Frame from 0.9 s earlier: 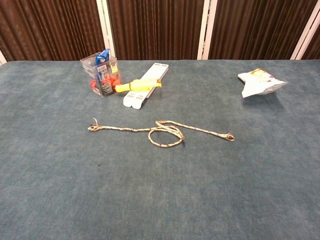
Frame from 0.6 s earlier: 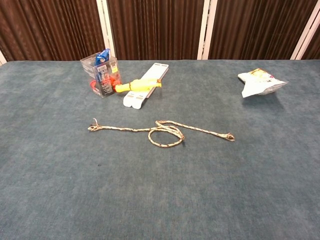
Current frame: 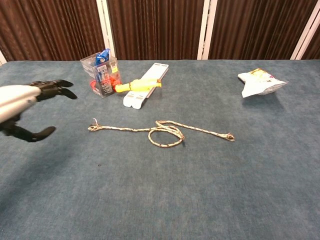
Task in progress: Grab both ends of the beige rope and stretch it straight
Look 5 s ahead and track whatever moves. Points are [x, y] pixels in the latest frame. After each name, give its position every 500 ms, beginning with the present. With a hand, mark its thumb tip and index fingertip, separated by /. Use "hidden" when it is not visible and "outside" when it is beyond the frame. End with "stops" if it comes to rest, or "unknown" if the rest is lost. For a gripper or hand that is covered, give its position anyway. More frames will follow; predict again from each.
beige rope: [163, 130] [163, 130] [163, 130] [163, 130] [162, 130] [160, 130] [154, 132] [150, 133] stops
left robot hand: [54, 128]/[77, 98] [90, 132]/[103, 115] [94, 130]/[102, 121] [96, 130]/[101, 125] [95, 129]/[97, 126] [89, 124]/[91, 121] [73, 125]/[75, 123] [65, 118]/[66, 116] [62, 118]/[64, 115] stops
right robot hand: outside outside outside outside outside outside [286, 139]/[273, 118] [229, 139]/[221, 124] [224, 137]/[219, 126] [227, 138]/[223, 130] [227, 138]/[224, 133]

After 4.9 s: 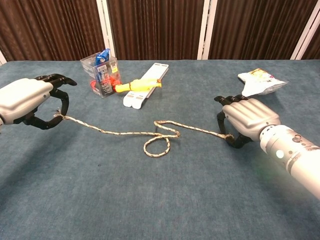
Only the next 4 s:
beige rope: [149, 134] [148, 134] [147, 133] [149, 134] [155, 128] [161, 125] [165, 129] [166, 135] [165, 140]
left robot hand: [62, 118]/[63, 115] [60, 116]/[62, 114] [57, 115]/[59, 112] [40, 109]/[43, 106] [15, 107]/[17, 105] [2, 114]/[3, 111] [4, 123]/[6, 120] [9, 129]/[12, 114] [11, 131]/[16, 101]
right robot hand: [226, 138]/[223, 134] [228, 136]/[225, 132] [231, 132]/[229, 128] [255, 114]/[253, 111] [299, 102]/[297, 99] outside outside outside outside

